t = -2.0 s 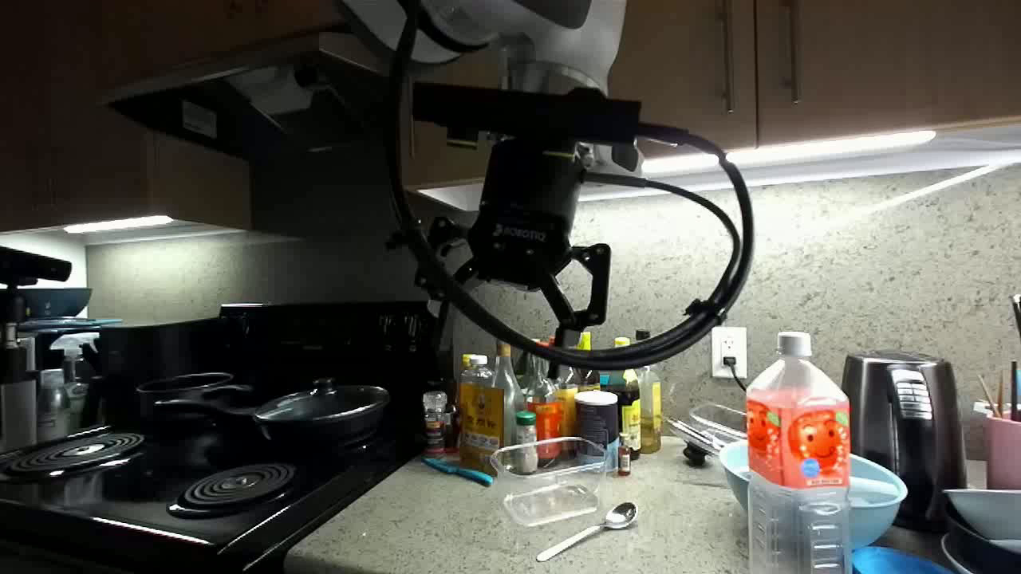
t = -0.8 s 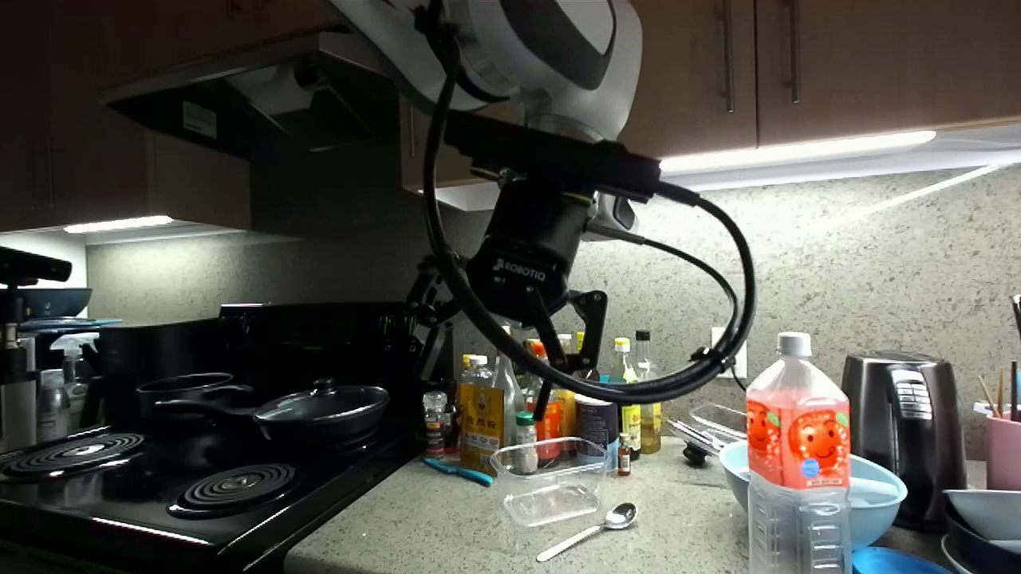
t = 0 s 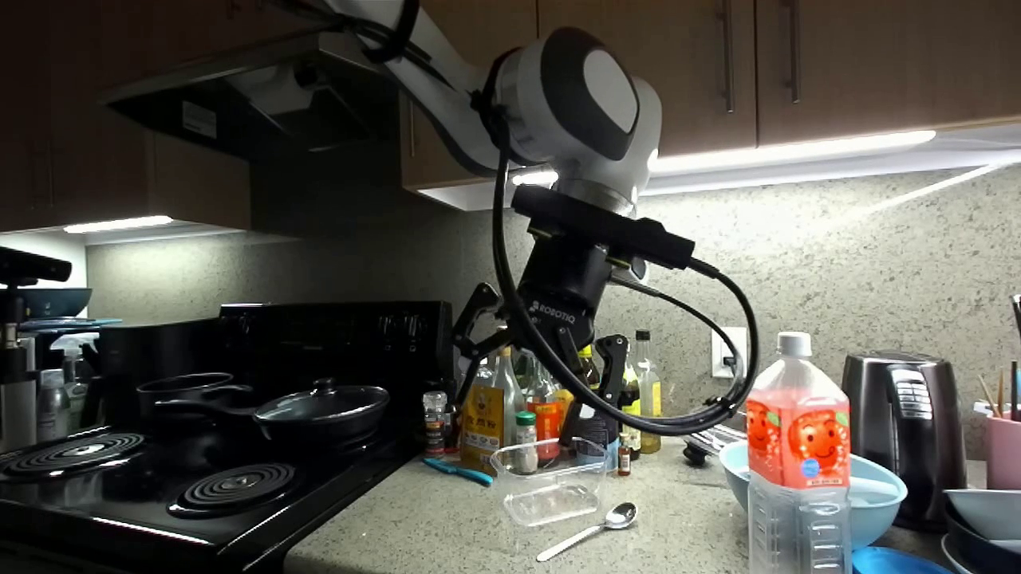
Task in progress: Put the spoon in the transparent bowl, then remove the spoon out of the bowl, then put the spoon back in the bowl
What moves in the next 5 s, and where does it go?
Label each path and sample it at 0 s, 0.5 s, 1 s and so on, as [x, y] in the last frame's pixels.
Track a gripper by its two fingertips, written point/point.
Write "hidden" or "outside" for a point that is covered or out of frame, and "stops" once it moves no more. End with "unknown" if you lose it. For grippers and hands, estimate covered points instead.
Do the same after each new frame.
gripper: [560, 446]/[465, 408] [597, 421]/[519, 400] [610, 423]/[533, 407] [621, 453]/[547, 440] [623, 472]/[552, 460] [620, 464]/[553, 455] [625, 478]/[564, 470] [658, 506]/[595, 496] [632, 504]/[572, 493] [623, 505]/[565, 493] [631, 506]/[573, 495]

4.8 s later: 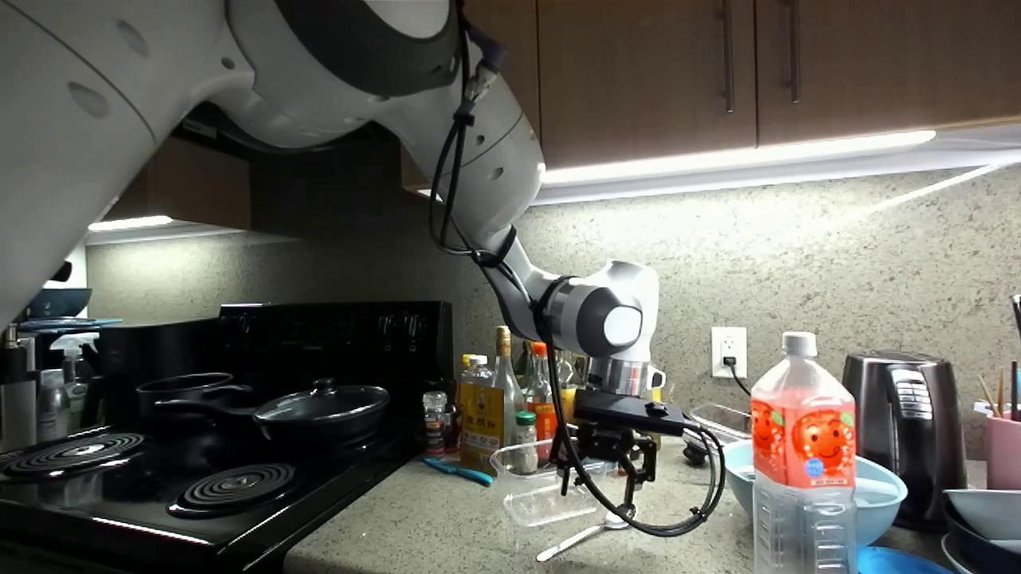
metal spoon: [590, 529] [590, 529] [590, 529] [590, 529] [590, 529] [589, 530] [589, 532] [585, 525] [571, 504] [553, 475] [549, 469]
transparent plastic bowl: [549, 480] [549, 480] [549, 480] [549, 480] [548, 479] [547, 478] [547, 478] [544, 476] [535, 472] [521, 470] [513, 470]
yellow seasoning packet: [480, 424] [480, 424] [480, 424] [480, 424] [480, 424] [480, 424] [480, 424] [480, 424] [473, 426] [457, 434] [428, 480]
spice jar with green lid: [525, 442] [525, 442] [525, 442] [525, 442] [525, 442] [525, 442] [525, 442] [525, 442] [515, 442] [497, 443] [493, 443]
gripper: [626, 505]/[567, 494] [642, 507]/[584, 496] [651, 511]/[593, 499] [661, 528]/[604, 513] [659, 526]/[603, 512] [639, 520]/[600, 512] [624, 517]/[612, 514] [611, 500]/[609, 500] [593, 468]/[591, 468] [576, 434]/[574, 434] [566, 431]/[564, 431]

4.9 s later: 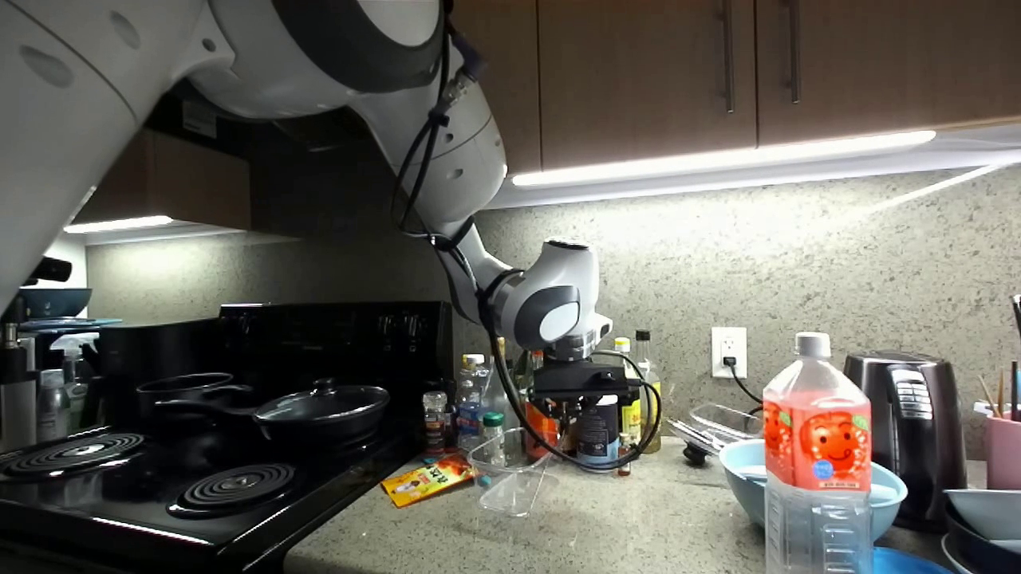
metal spoon: [546, 472] [570, 451] [560, 441] [548, 431] [533, 436] [517, 443] [499, 466] [511, 467] [515, 467] stops
transparent plastic bowl: [512, 470] [517, 470] [514, 470] [511, 470] [509, 473] [507, 477] [499, 507] [512, 509] stops
gripper: [566, 431]/[564, 431] [588, 398]/[586, 398] [570, 393]/[568, 393] [558, 345]/[556, 346] [537, 351]/[535, 351] [528, 400]/[526, 400] [546, 460]/[544, 460] [564, 466]/[562, 465] stops

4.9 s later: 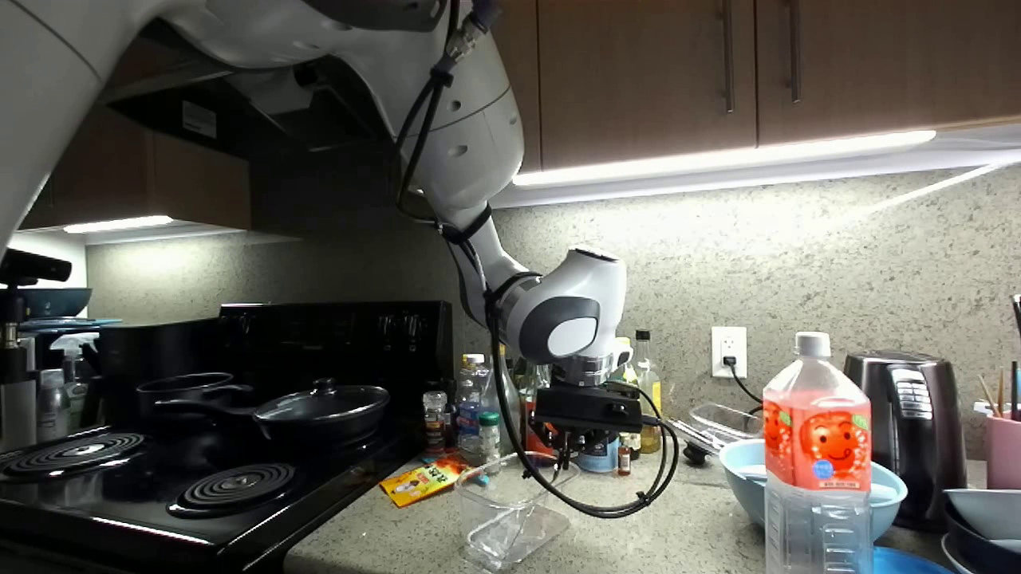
metal spoon: [515, 467] [524, 489] [530, 502] stops
gripper: [564, 466]/[562, 465] [578, 452]/[554, 449] [582, 451]/[552, 447] [589, 447]/[540, 442] [581, 455]/[529, 448] [577, 462]/[523, 451] [585, 471]/[530, 460] [597, 463]/[545, 456] [593, 422]/[557, 425] [587, 409]/[542, 412] [559, 404]/[511, 397]

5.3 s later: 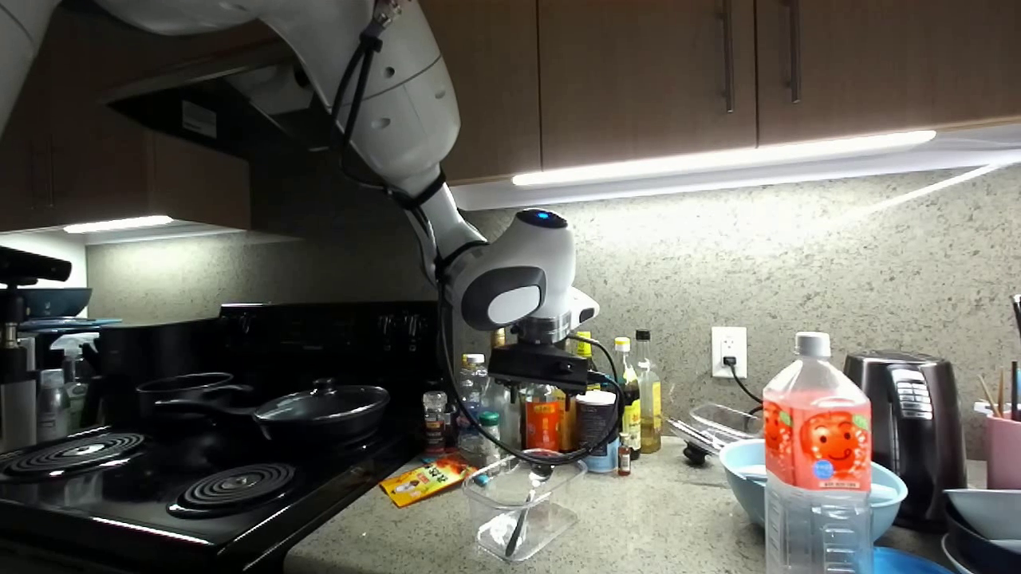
gripper: [566, 407]/[517, 399] [558, 428]/[508, 415] [570, 445]/[520, 428] [576, 455]/[526, 436] [586, 467]/[537, 445] [577, 453]/[528, 436] [564, 423]/[517, 414] [566, 414]/[519, 405] [555, 356]/[509, 353] [557, 369]/[510, 365] [568, 405]/[519, 396]

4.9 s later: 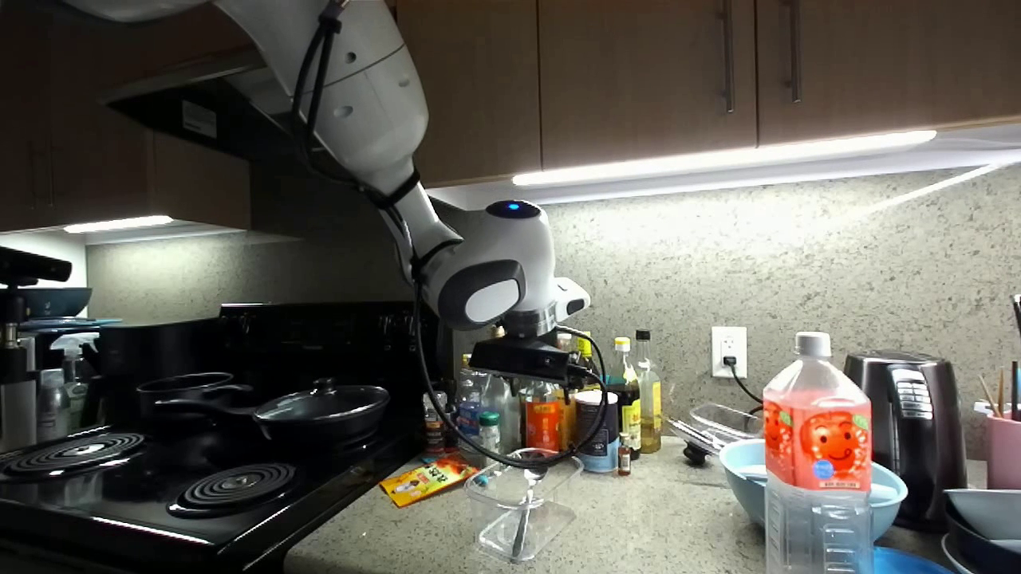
metal spoon: [528, 502] [528, 502] [528, 502] [528, 502] [528, 502] [525, 502] [528, 501] [546, 494] [570, 490] [588, 479] [603, 455]
transparent plastic bowl: [525, 504] [525, 504] [525, 504] [525, 504] [525, 504] [522, 504] [524, 502] [540, 494] [562, 492] [583, 495] [584, 490]
gripper: [566, 400]/[518, 392] [567, 422]/[520, 410] [567, 424]/[519, 412] [567, 458]/[517, 448] [563, 464]/[513, 456] [550, 481]/[501, 464] [557, 487]/[510, 465] [593, 489]/[546, 467] [606, 495]/[578, 482] [610, 482]/[607, 482] [596, 436]/[594, 437]

